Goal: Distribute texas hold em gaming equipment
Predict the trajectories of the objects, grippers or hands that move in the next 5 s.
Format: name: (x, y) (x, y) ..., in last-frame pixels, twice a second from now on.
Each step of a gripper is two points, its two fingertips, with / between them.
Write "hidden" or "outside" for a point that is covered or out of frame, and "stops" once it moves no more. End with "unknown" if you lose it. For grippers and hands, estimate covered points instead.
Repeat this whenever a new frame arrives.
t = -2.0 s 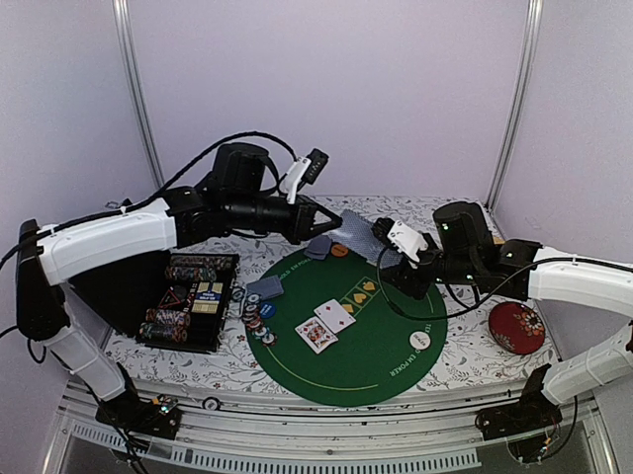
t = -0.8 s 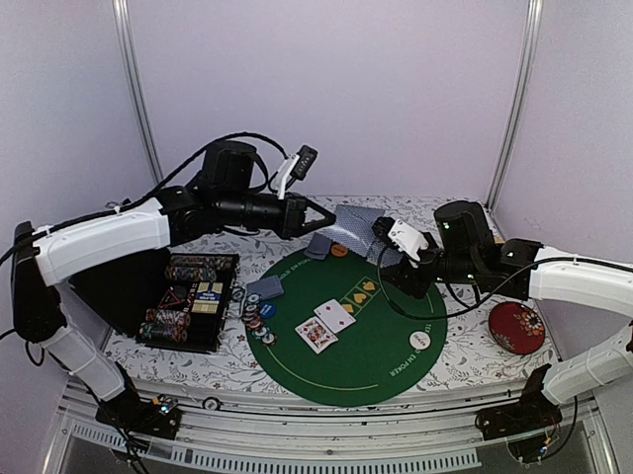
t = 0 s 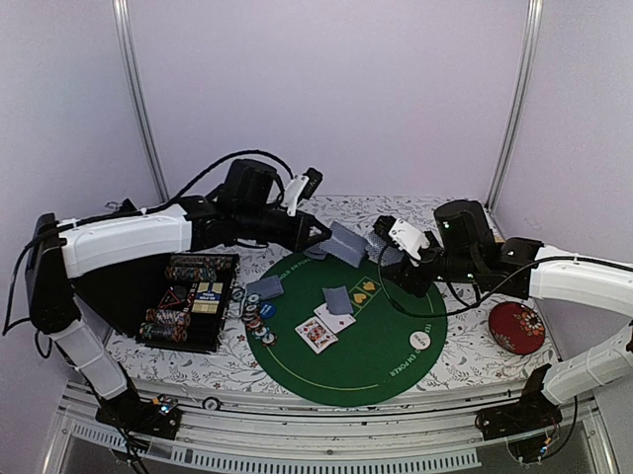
three of diamonds card: (344, 244) (324, 253) hidden hidden hidden (304, 283) hidden hidden hidden hidden (304, 283)
blue-backed playing card: (337, 300) (337, 300) (337, 300) (337, 300) (337, 300) (337, 300) (337, 300) (342, 300) (382, 318) (401, 335) (401, 335)
robot's left gripper: (329, 235)/(329, 235) (317, 252)/(317, 252) (304, 265)/(304, 265) (318, 291)/(318, 291) (313, 290)/(317, 295) (304, 285)/(315, 290) (320, 296)/(331, 296) (333, 296)/(333, 296) (375, 296)/(375, 296) (374, 316)/(390, 321) (285, 258)/(311, 262)

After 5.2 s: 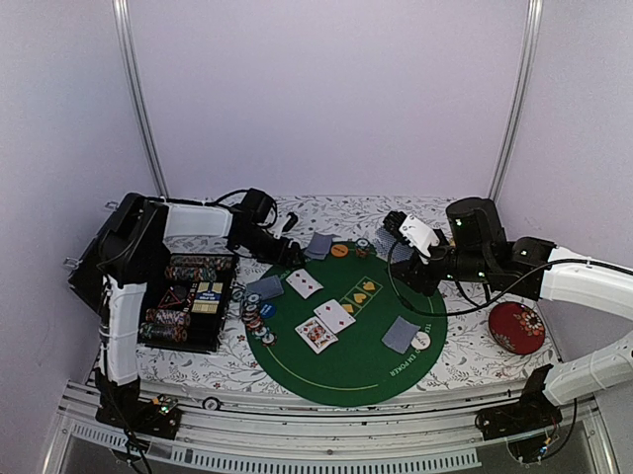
three of diamonds card: (304, 283) (305, 286) (307, 288) (311, 275) (354, 295) (355, 302) (353, 304) (353, 304) hidden hidden hidden
blue-backed playing card: (393, 244) (393, 244) (393, 244) (393, 244) (393, 244) (393, 244) (393, 244) (398, 243) (402, 241) stops
deck of blue-backed cards: (395, 246) (395, 246) (395, 246) (395, 246) (395, 246) (395, 246) (395, 246) (400, 245) (404, 243) stops
robot's left gripper: (285, 263)/(305, 266) (296, 273)/(307, 274) (300, 284)/(300, 284) (303, 246)/(303, 246) (347, 290)/(347, 290) (345, 287)/(345, 287) (338, 291)/(344, 292) (347, 276)/(357, 280) (379, 337)/(389, 346) (385, 339)/(386, 340) (376, 325)/(376, 325)
robot's right gripper: (386, 269)/(397, 252) (386, 269)/(397, 252) (386, 270)/(397, 252) (386, 270)/(397, 253) (386, 270)/(397, 253) (387, 270)/(397, 253) (387, 270)/(397, 253) (390, 267)/(401, 250) (395, 264)/(407, 248) stops

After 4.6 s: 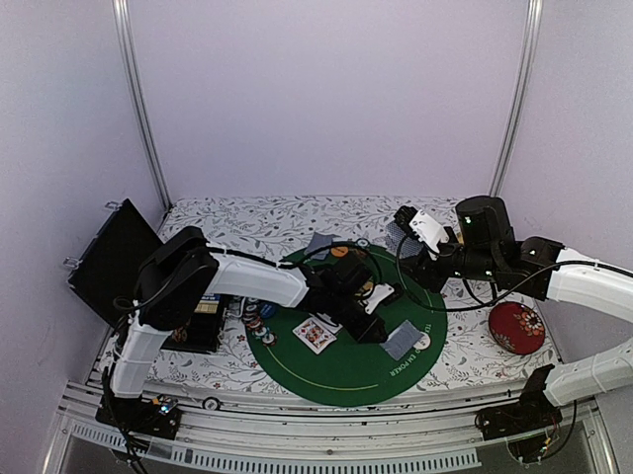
blue-backed playing card: (402, 340) (398, 339) (396, 339) (396, 339) (397, 342) (386, 335) (380, 332) stops
robot's left gripper: (385, 340)/(385, 340) (362, 310)/(362, 310) (373, 310)/(385, 316) (379, 332)/(391, 342) (383, 342)/(383, 342) (376, 334)/(376, 334) (365, 291)/(365, 291) (367, 312)/(374, 347) (370, 336)/(372, 356) (371, 332)/(372, 346) (372, 325)/(372, 336)

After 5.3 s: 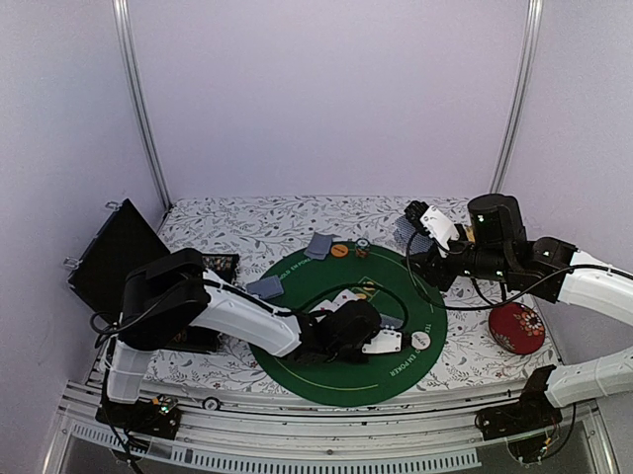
blue-backed playing card: (382, 327) (382, 325) (381, 319) (378, 290) (367, 289) stops
blue-backed playing card: (412, 235) (413, 235) (414, 234) (414, 234) (414, 234) (414, 234) (414, 234) (412, 235) (401, 239) (380, 248) (358, 262)
deck of blue-backed cards: (414, 237) (415, 237) (416, 236) (416, 236) (416, 236) (416, 236) (416, 236) (414, 237) (403, 241) (383, 251) (360, 264)
robot's left gripper: (374, 325)/(374, 336) (384, 321)/(383, 331) (380, 323)/(380, 323) (374, 290)/(374, 290) (366, 290)/(366, 290) (362, 292)/(362, 292) (360, 283)/(356, 294) (353, 261)/(350, 279) (354, 192)/(368, 215) (334, 224)/(349, 241) (315, 233)/(334, 246)
robot's right gripper: (403, 260)/(416, 244) (404, 260)/(416, 243) (404, 258)/(417, 242) (404, 258)/(417, 242) (404, 258)/(417, 242) (404, 259)/(417, 242) (404, 259)/(417, 242) (404, 258)/(416, 242) (394, 263)/(405, 247) (371, 277)/(380, 260) (350, 289)/(358, 272)

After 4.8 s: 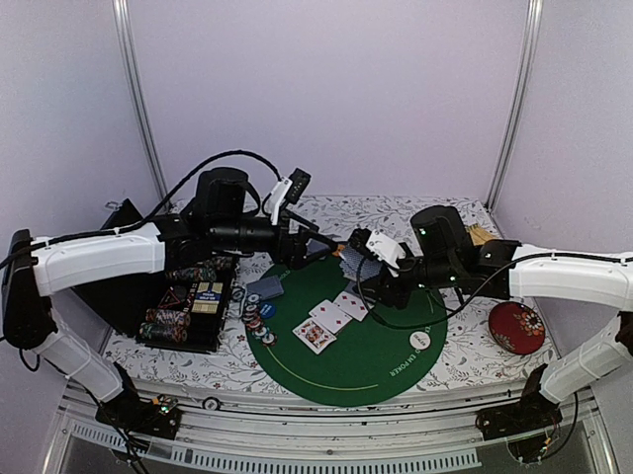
blue-backed playing card: (360, 263) (354, 262) (351, 260) (343, 245) (324, 210) (344, 222) (377, 261) (378, 269) stops
deck of blue-backed cards: (362, 265) (356, 263) (354, 263) (356, 261) (376, 249) (406, 237) (418, 236) (418, 236) (418, 236) (439, 243) (454, 286)
robot's left gripper: (318, 231)/(336, 246) (321, 236)/(338, 249) (337, 244)/(340, 246) (333, 240)/(333, 240) (303, 204)/(303, 204) (333, 236)/(333, 236) (372, 259)/(372, 259) (366, 270)/(369, 269) (358, 264)/(368, 262) (341, 234)/(354, 234) (300, 225)/(315, 228)
robot's right gripper: (354, 290)/(362, 272) (347, 288)/(355, 270) (345, 287)/(353, 269) (347, 284)/(355, 266) (369, 274)/(379, 258) (407, 256)/(420, 243) (409, 256)/(421, 244) (409, 257)/(421, 244) (408, 258)/(421, 245) (427, 264)/(440, 257) (439, 300)/(454, 299)

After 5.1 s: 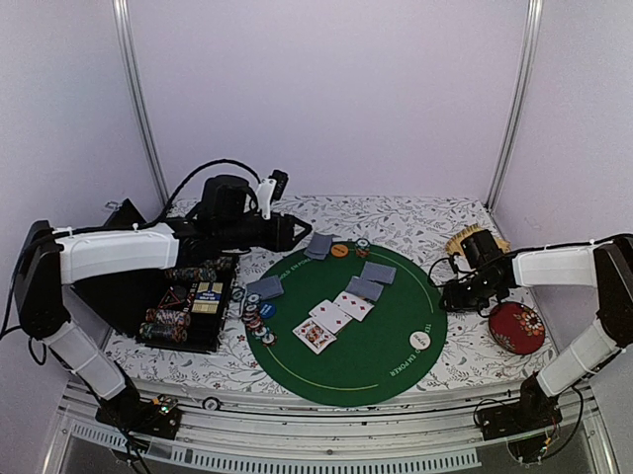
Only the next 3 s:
robot's left gripper: (295, 225)/(310, 229) (272, 211)/(289, 216) (257, 202)/(275, 206) (229, 200)/(257, 202) (135, 235)/(171, 230) (134, 253)/(169, 251) (140, 242)/(174, 240)
robot's right gripper: (441, 305)/(456, 305) (445, 305)/(468, 307) (443, 305)/(477, 308) (445, 236)/(480, 238) (492, 208)/(527, 211) (478, 247)/(512, 247) (478, 246)/(512, 244)

